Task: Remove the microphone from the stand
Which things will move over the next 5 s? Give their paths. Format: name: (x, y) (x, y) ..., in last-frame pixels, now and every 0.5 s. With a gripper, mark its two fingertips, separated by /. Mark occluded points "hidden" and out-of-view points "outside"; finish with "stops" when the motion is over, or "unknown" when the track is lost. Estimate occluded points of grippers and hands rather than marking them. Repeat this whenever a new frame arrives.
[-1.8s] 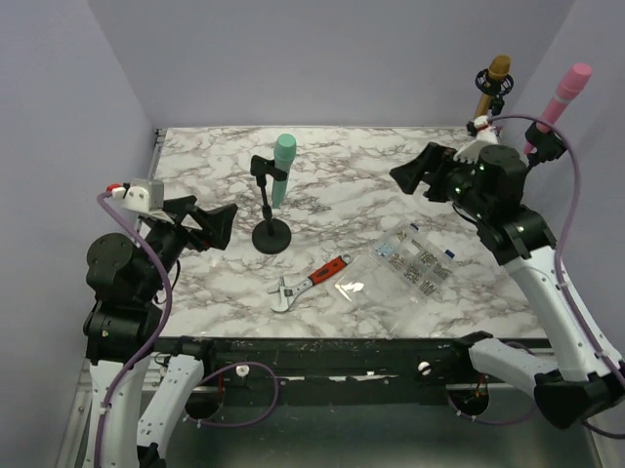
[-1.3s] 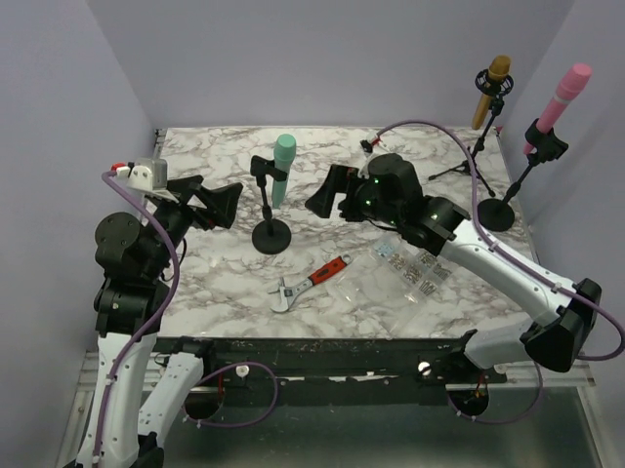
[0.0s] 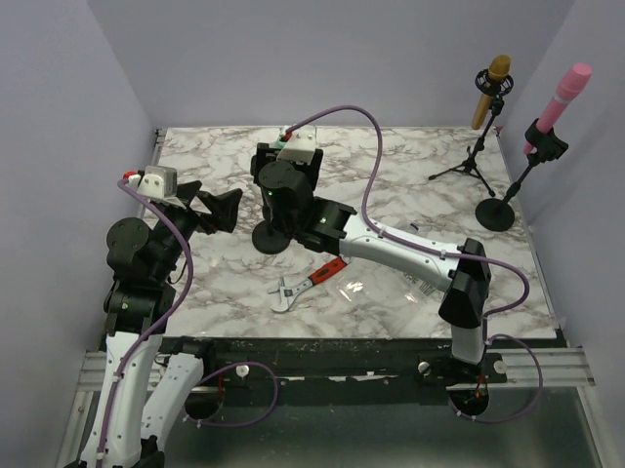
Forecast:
green microphone: (282, 170) (282, 170) (274, 171) (272, 167) (269, 167) (268, 167) (270, 163) (313, 157) (336, 157) (334, 160) (317, 156)
robot's left gripper: (203, 181)/(241, 188) (203, 181)/(240, 188) (206, 179)/(243, 187) (221, 177)/(251, 185) (230, 163)/(256, 174) (237, 166)/(257, 175) (242, 163)/(245, 164) (251, 163)/(255, 165) (241, 167)/(268, 178) (225, 165)/(256, 175) (202, 138)/(240, 148)
robot's right gripper: (267, 154)/(300, 157) (273, 152)/(294, 154) (262, 158)/(283, 156) (261, 154)/(279, 148) (260, 155)/(277, 149) (257, 153)/(274, 147) (257, 152)/(274, 147) (312, 126)/(330, 127) (352, 134)/(369, 138) (352, 138)/(360, 151) (337, 143)/(338, 158)

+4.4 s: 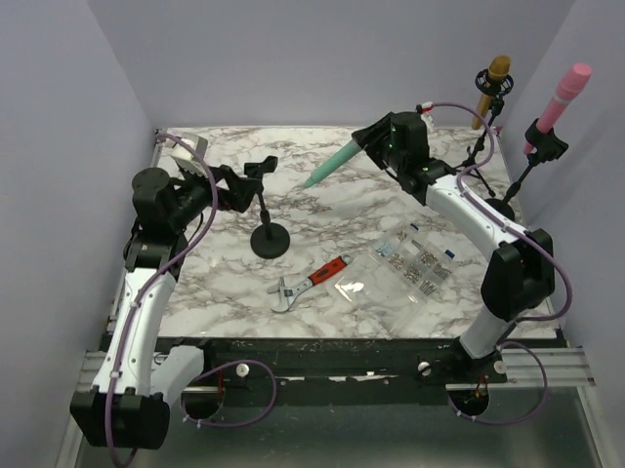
green microphone: (338, 160) (317, 158) (314, 149) (315, 155) (315, 155) (316, 147) (316, 141) (315, 134) (314, 128) stops
robot's left gripper: (230, 170)/(261, 180) (200, 134)/(239, 144) (207, 148)/(245, 160) stops
robot's right gripper: (356, 135)/(366, 147) (338, 147)/(340, 162) (338, 143)/(337, 157) (338, 149)/(337, 163) (338, 149)/(338, 165) (338, 147)/(338, 165) (337, 143)/(338, 165) (327, 152)/(343, 175) (299, 157)/(315, 174) (259, 179)/(275, 193) (254, 168)/(267, 181)

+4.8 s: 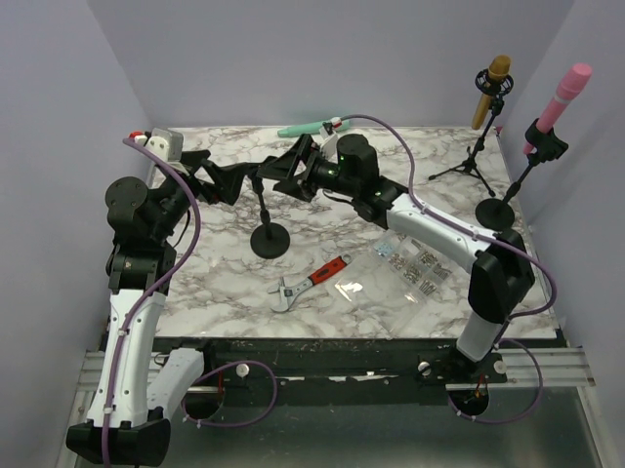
robot's left gripper: (210, 151)/(246, 162) (211, 151)/(246, 162) (212, 151)/(247, 163) (213, 150)/(248, 162) (215, 151)/(249, 162) (223, 152)/(255, 164) (234, 155)/(264, 169) (238, 155)/(267, 170) (243, 156)/(270, 171) stops
robot's right gripper: (258, 173)/(273, 187) (254, 167)/(268, 181) (255, 173)/(266, 182) (260, 191)/(274, 200) (257, 184)/(283, 192) (373, 156)/(414, 158) (463, 131)/(502, 146) (470, 75)/(505, 90) (481, 65)/(515, 79) (480, 67)/(508, 79) (490, 66)/(506, 74)

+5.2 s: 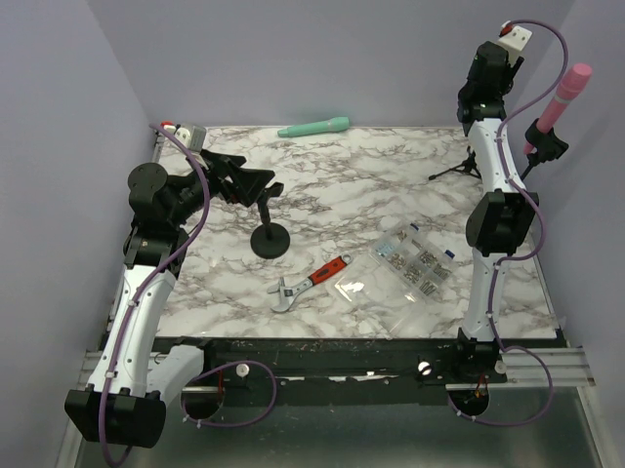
gold microphone: hidden hidden hidden (524, 20) (457, 44) (355, 120) (315, 148) (315, 154) (316, 159) stops
robot's right gripper: (491, 66)/(506, 74) (501, 51)/(517, 59) (522, 13)/(539, 23) outside (475, 26)/(484, 40) (386, 109)/(384, 123) (345, 141)/(341, 155) (341, 143)/(339, 157) (342, 151)/(342, 165) (343, 147)/(342, 168) (346, 152)/(352, 180)

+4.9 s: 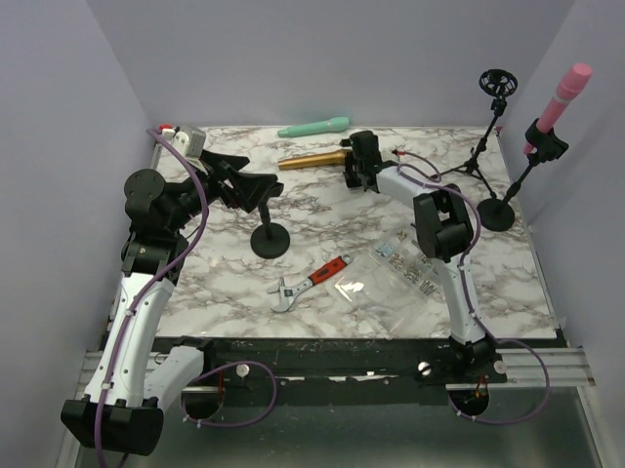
robot's left gripper: (249, 158)/(275, 174) (250, 158)/(276, 174) (252, 158)/(278, 173) (254, 159)/(279, 174) (258, 160)/(282, 175) (258, 160)/(282, 175) (259, 161)/(283, 175) (260, 161)/(284, 175) (261, 161)/(284, 175) (265, 163)/(287, 176) (270, 165)/(292, 178)
robot's right gripper: (343, 145)/(346, 173) (358, 157)/(385, 171) (413, 143)/(446, 145) (455, 73)/(493, 83) (449, 117)/(483, 128) (469, 143)/(493, 155) (473, 148)/(491, 155) (477, 146)/(490, 150) (481, 145)/(488, 147) (485, 146)/(493, 146) (479, 146)/(486, 145)

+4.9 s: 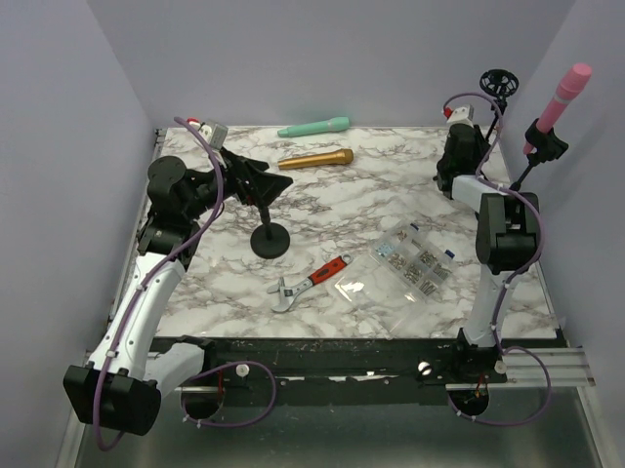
black tripod microphone stand: (484, 136) (482, 137) (481, 137) (481, 137) (482, 137) (482, 137) (482, 137) (482, 137) (482, 137) (479, 130) (473, 130)
robot's right gripper: (481, 147)/(488, 146) (477, 147)/(485, 145) (461, 147)/(487, 148) (470, 149)/(491, 153) (480, 151)/(482, 151) (477, 154)/(482, 155) (470, 151)/(490, 154) (479, 143)/(493, 145) (481, 144)/(489, 145) (473, 138)/(481, 139) (470, 140)/(478, 139)

